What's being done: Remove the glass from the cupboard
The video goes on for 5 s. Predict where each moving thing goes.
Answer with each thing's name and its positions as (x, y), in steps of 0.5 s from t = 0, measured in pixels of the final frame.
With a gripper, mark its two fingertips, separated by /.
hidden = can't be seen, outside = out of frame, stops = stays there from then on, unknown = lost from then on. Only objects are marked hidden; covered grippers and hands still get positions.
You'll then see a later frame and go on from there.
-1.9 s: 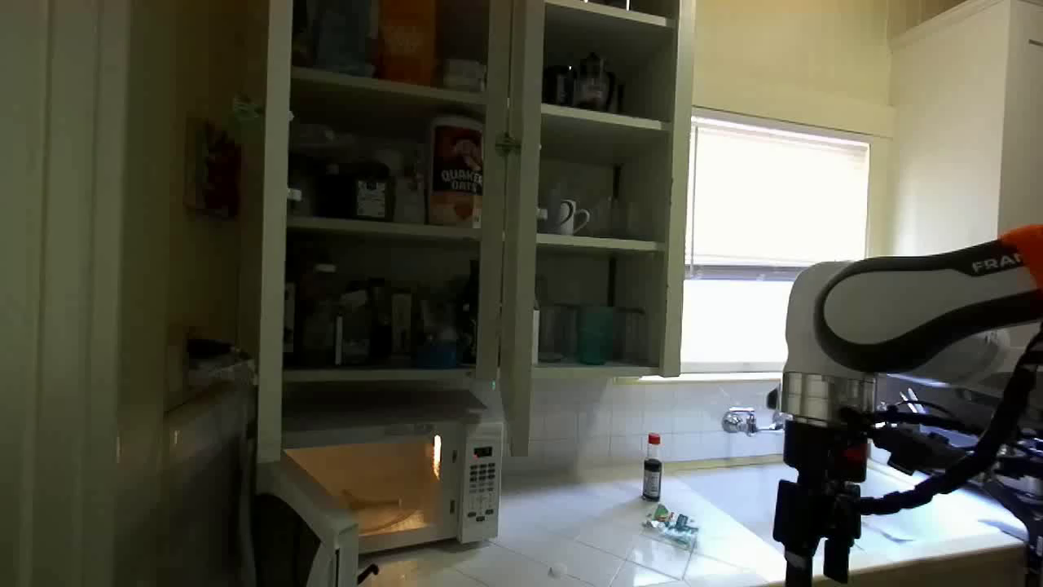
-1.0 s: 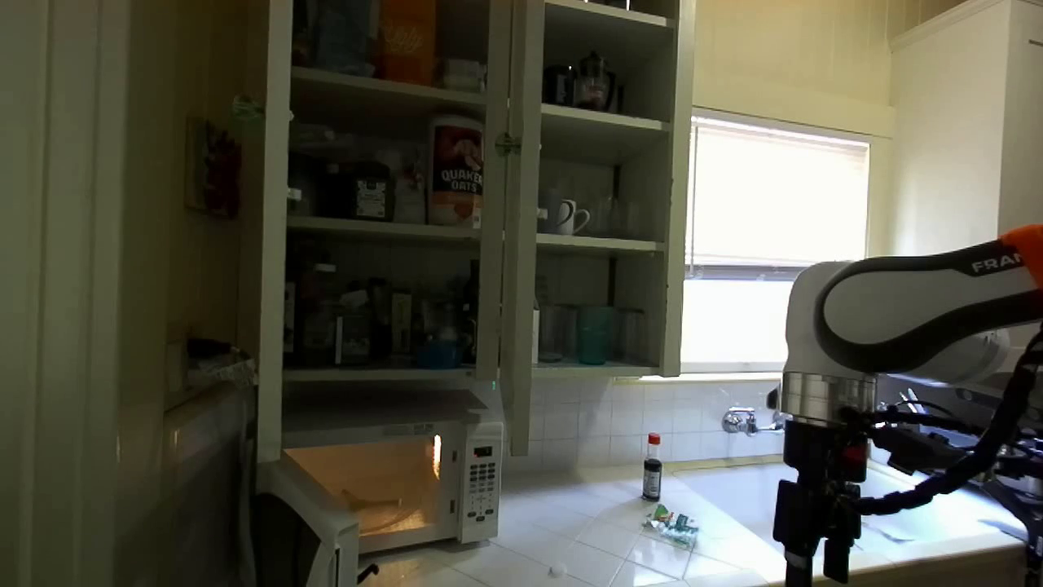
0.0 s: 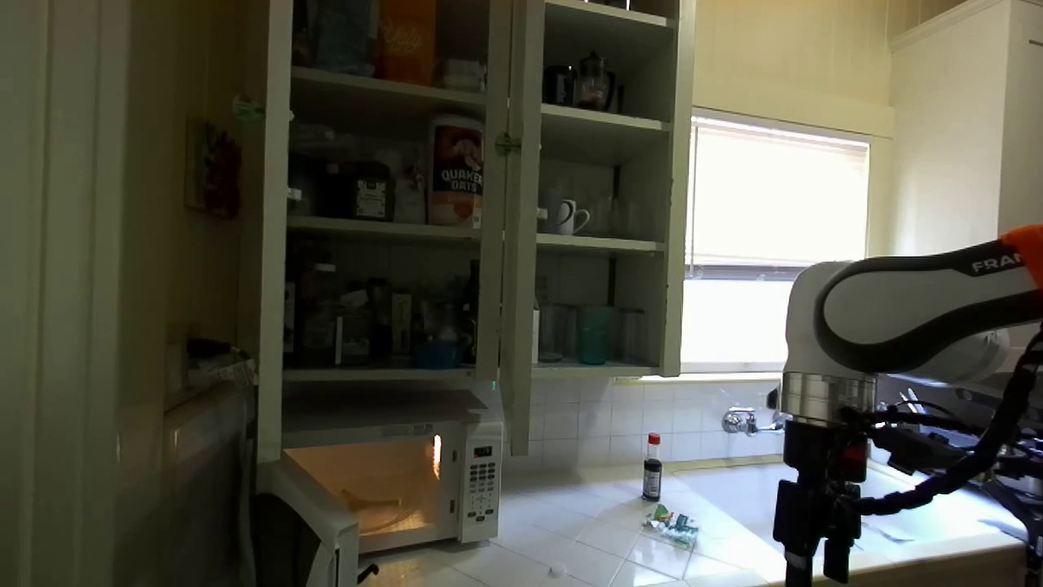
gripper: (833, 580)/outside (833, 580)/outside (833, 580)/outside (833, 580)/outside (833, 580)/outside (833, 580)/outside (833, 580)/outside (833, 580)/outside (833, 580)/outside (828, 561)/(793, 572) (782, 449)/(745, 452)

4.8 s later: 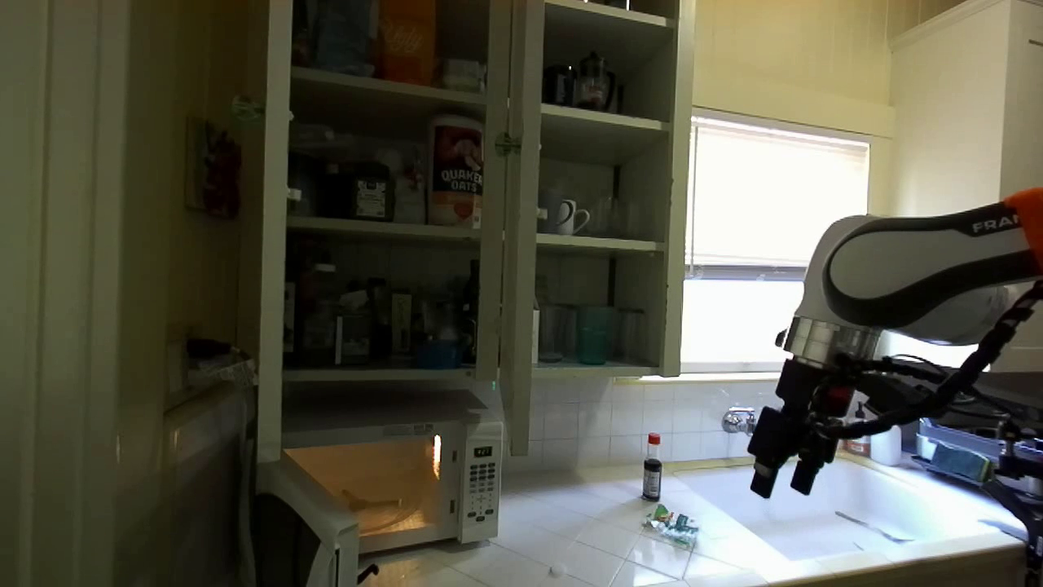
gripper: (798, 493)/(762, 497) (760, 385)/(724, 386) (745, 372)/(715, 371) (724, 327)/(691, 329) (689, 308)/(655, 315) (650, 313)/(617, 317) (648, 314)/(615, 317) (637, 336)/(604, 338) (641, 339)/(607, 341) (627, 347)/(594, 352) (616, 345)/(584, 351)

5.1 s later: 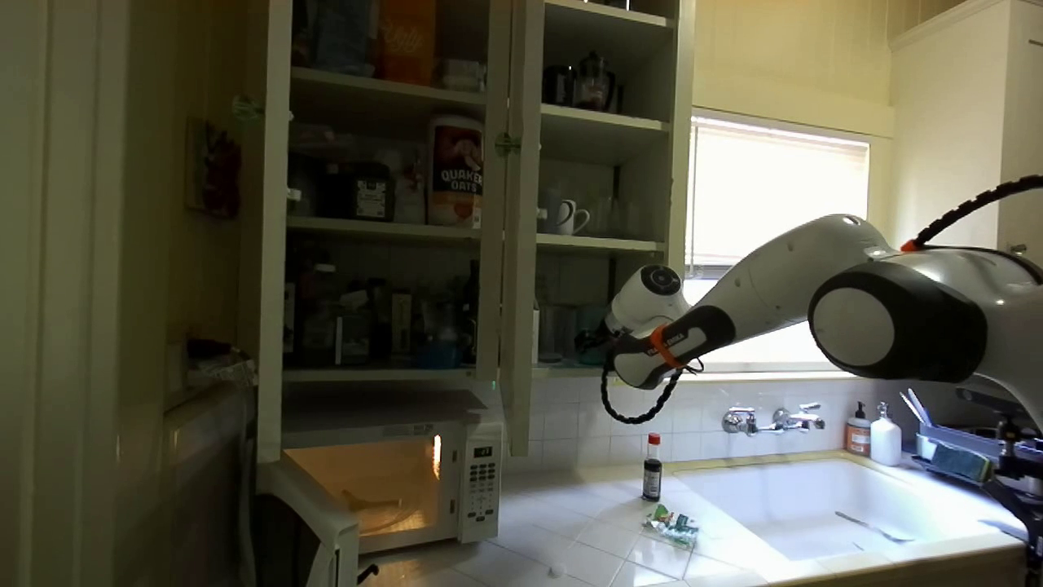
teal translucent drinking glass: (595, 334) (595, 334) (598, 334) (612, 331) (625, 371) (639, 422) (639, 448) (620, 459) (608, 470) (597, 485) (589, 483)
gripper: (615, 345)/(582, 351) (604, 347)/(578, 351) (605, 346)/(578, 352) (622, 346)/(595, 351) (632, 367)/(605, 373) (648, 444)/(619, 449) (664, 463)/(634, 467) (627, 480)/(598, 488) (626, 482)/(597, 489) (615, 496)/(586, 504) (605, 492)/(577, 498)

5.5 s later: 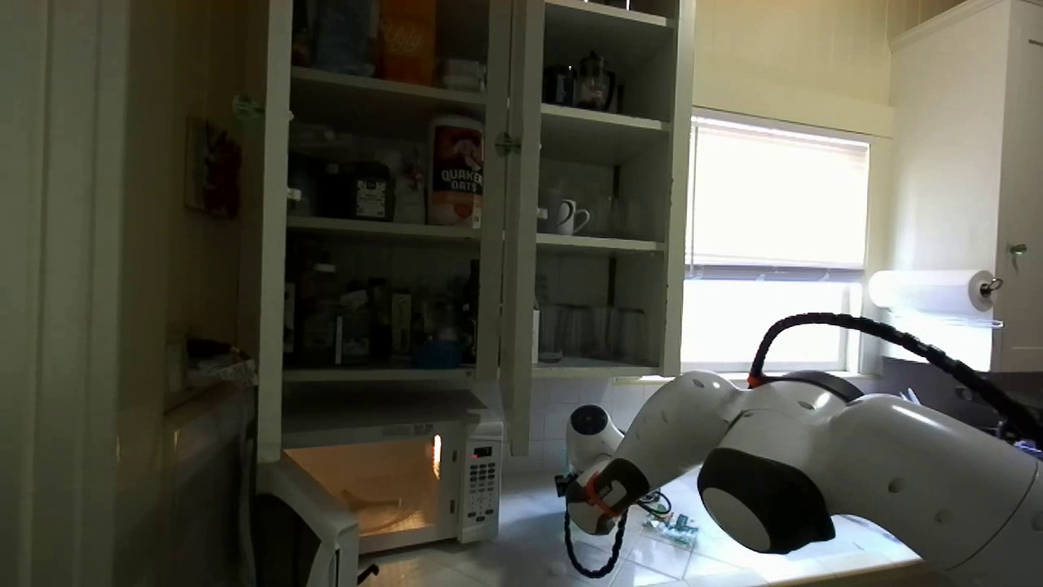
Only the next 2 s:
gripper: (599, 490)/(571, 496) (597, 490)/(564, 497) (595, 502)/(561, 510) (585, 516)/(551, 526) (617, 534)/(583, 547)

